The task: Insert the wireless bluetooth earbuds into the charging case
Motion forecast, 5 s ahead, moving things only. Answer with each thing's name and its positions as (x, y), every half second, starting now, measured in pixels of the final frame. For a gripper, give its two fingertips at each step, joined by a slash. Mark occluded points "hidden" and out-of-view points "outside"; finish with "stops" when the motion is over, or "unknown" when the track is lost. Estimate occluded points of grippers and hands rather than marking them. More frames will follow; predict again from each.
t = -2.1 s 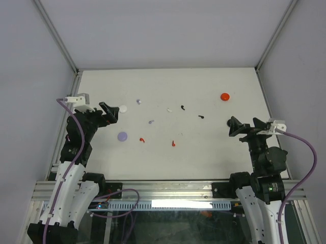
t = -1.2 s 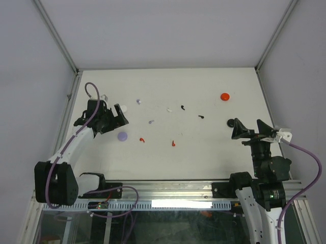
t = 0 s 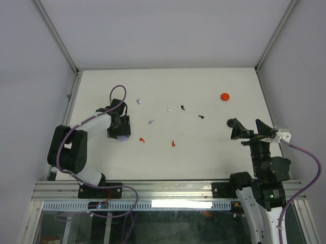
purple charging case: (122, 136) (123, 136) hidden hidden (173, 125) hidden hidden hidden (180, 124) stops
robot's left gripper: (117, 138)/(128, 136) (121, 136)/(130, 136) (136, 119)/(144, 122) (158, 114)/(163, 123) (171, 120)/(172, 130) (177, 122)/(177, 133) (178, 123)/(178, 134) (176, 122)/(177, 135) (161, 111)/(169, 126) (169, 116)/(172, 126) (175, 122)/(175, 126)
robot's right gripper: (235, 118)/(256, 119) (232, 118)/(253, 118) (211, 118)/(227, 117) (195, 120)/(206, 116) (183, 125)/(190, 122) (174, 129)/(179, 125) (174, 129)/(177, 127) (175, 130)/(177, 129) (178, 127)/(180, 124) (178, 126)/(179, 123) (177, 126)/(177, 123)

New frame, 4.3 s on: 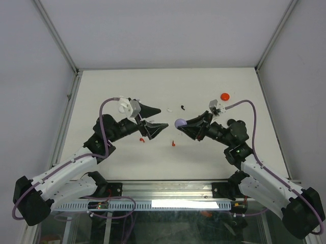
purple charging case: (180, 124) (179, 124) (178, 125) (177, 124) (175, 123) (173, 127) (173, 130) stops
robot's left gripper: (161, 110)/(168, 124) (174, 121)/(175, 127) (175, 122)/(175, 126) (175, 125)/(175, 126) (173, 121)/(173, 123) (170, 125)/(170, 127) (171, 128)/(172, 131) (171, 129)/(171, 132) (169, 128)/(170, 137) (172, 122)/(174, 133) (174, 123)/(175, 132)
robot's right gripper: (178, 126)/(179, 123) (178, 126)/(178, 123) (176, 127)/(177, 124) (175, 128)/(175, 125) (176, 131)/(177, 125) (176, 132)/(178, 125) (173, 133)/(174, 128) (172, 134)/(172, 131) (173, 135)/(173, 131) (174, 133)/(174, 130) (174, 132)/(174, 129)

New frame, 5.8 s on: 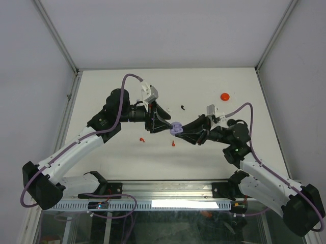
purple charging case: (176, 129) (183, 124) (187, 123) (188, 123) (188, 123) (188, 123) (189, 123) (190, 123) (190, 123) (188, 124) (186, 122)
purple earbud: hidden hidden (151, 121) (151, 121) hidden hidden hidden (150, 123) (150, 124) (150, 124) (154, 113)
robot's left gripper: (171, 117)/(173, 126) (156, 109)/(164, 115) (147, 118)/(157, 118) (151, 115)/(158, 116) (154, 119)/(160, 120) (153, 126)/(158, 127) (149, 120)/(155, 121) (147, 121)/(153, 122) (149, 122)/(153, 123) (150, 123)/(152, 123) (154, 112)/(155, 112)
robot's right gripper: (175, 133)/(176, 129) (182, 128)/(184, 125) (185, 126)/(187, 123) (186, 127)/(188, 124) (186, 127)/(189, 124) (187, 127)/(189, 124) (187, 127)/(189, 124) (187, 127)/(189, 124) (187, 127)/(189, 124) (187, 127)/(189, 124) (184, 126)/(186, 122)

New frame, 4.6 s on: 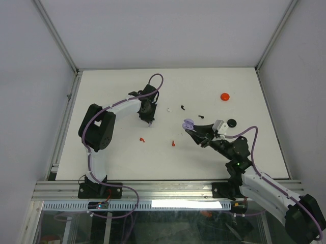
purple charging case: (188, 125) (186, 121) (184, 118) (185, 113) (186, 113) (186, 114) (187, 115) (187, 115) (189, 116) (190, 117) (191, 118)
purple earbud: (150, 124) (155, 109) (161, 105) (174, 111) (179, 112) (182, 113) (183, 114) (184, 116) hidden hidden hidden
robot's left gripper: (150, 123)/(152, 123) (156, 106)/(157, 106) (162, 100)/(163, 101) (174, 105)/(175, 107) (179, 107)/(180, 109) (182, 109)/(183, 111) (183, 110)/(184, 112) (185, 112)/(185, 114) (183, 112)/(185, 117) (171, 106)/(177, 113) (144, 98)/(153, 100)
robot's right gripper: (186, 128)/(188, 125) (184, 125)/(186, 122) (182, 122)/(184, 119) (183, 117)/(185, 114) (183, 117)/(185, 114) (184, 118)/(186, 114) (184, 119)/(186, 115) (184, 119)/(186, 115) (184, 119)/(186, 116) (187, 120)/(189, 116) (189, 122)/(191, 119)

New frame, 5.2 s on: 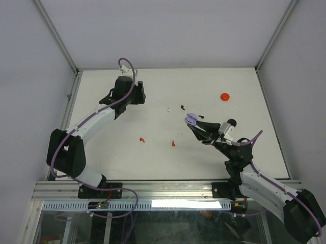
purple charging case: (191, 119) (192, 120) (192, 120) (192, 120) (192, 120) (191, 121) (189, 123) (188, 125) stops
purple earbud: hidden (139, 102) (139, 102) (138, 102) (137, 103) (140, 109) (146, 116) hidden (155, 133) stops
robot's left gripper: (136, 96)/(145, 96) (131, 97)/(137, 96) (134, 100)/(138, 99) (136, 101)/(139, 101) (137, 102)/(139, 102) (137, 110)/(140, 110) (152, 123)/(154, 123) (155, 130)/(159, 131) (155, 126)/(160, 127) (154, 129)/(159, 131) (154, 131)/(158, 132)
robot's right gripper: (188, 123)/(191, 119) (189, 123)/(192, 120) (189, 123)/(191, 120) (189, 123)/(192, 120) (190, 123)/(192, 120) (188, 125)/(191, 122) (187, 127)/(189, 124) (186, 129)/(188, 126) stops

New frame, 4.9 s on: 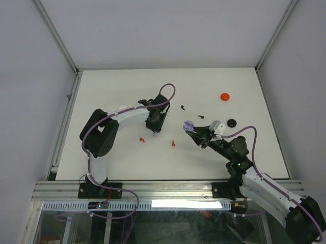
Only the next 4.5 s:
purple charging case: (188, 126) (188, 126) (188, 125) (185, 122) (186, 116) stops
robot's left gripper: (154, 131)/(158, 132) (154, 132)/(157, 133) (155, 129)/(157, 130) (160, 110)/(163, 111) (172, 105)/(174, 106) (188, 111)/(190, 113) (191, 113)/(193, 115) (191, 111)/(193, 113) (191, 110)/(193, 112) (191, 113)/(193, 115)
robot's right gripper: (187, 130)/(189, 127) (187, 130)/(189, 127) (186, 129)/(188, 126) (184, 125)/(186, 122) (184, 119)/(187, 116) stops

